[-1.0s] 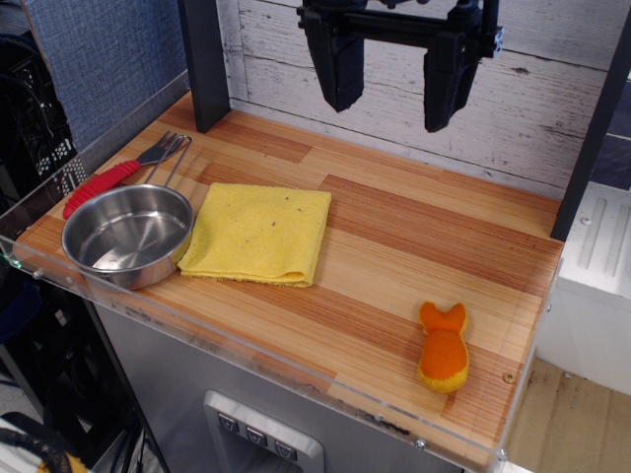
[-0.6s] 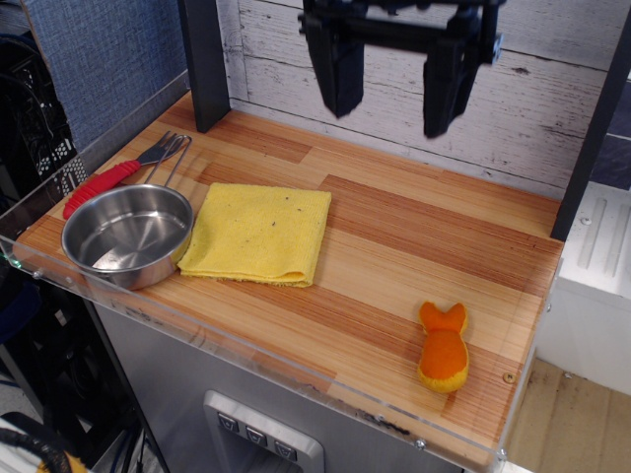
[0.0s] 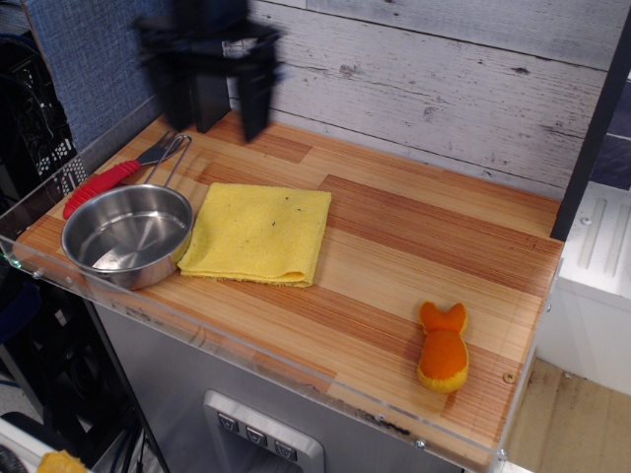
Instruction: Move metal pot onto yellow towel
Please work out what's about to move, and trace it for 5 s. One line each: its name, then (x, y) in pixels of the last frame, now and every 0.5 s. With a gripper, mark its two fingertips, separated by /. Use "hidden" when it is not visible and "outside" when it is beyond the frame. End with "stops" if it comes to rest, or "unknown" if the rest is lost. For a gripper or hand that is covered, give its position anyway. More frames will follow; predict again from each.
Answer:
small metal pot: (129, 235) (129, 235) (129, 235) (128, 234) (122, 231) (122, 150) (193, 125) (226, 163) (244, 190) (248, 200) (255, 208)
black robot gripper: (179, 128)/(252, 139) (158, 213)/(223, 228) (154, 243)/(213, 260) (160, 247)/(197, 258) (161, 245)/(174, 249) (169, 170)/(186, 177) (241, 153)/(257, 160) (268, 182)/(282, 188) (280, 205)/(294, 211) (285, 214)/(298, 220) (269, 194)/(307, 205)

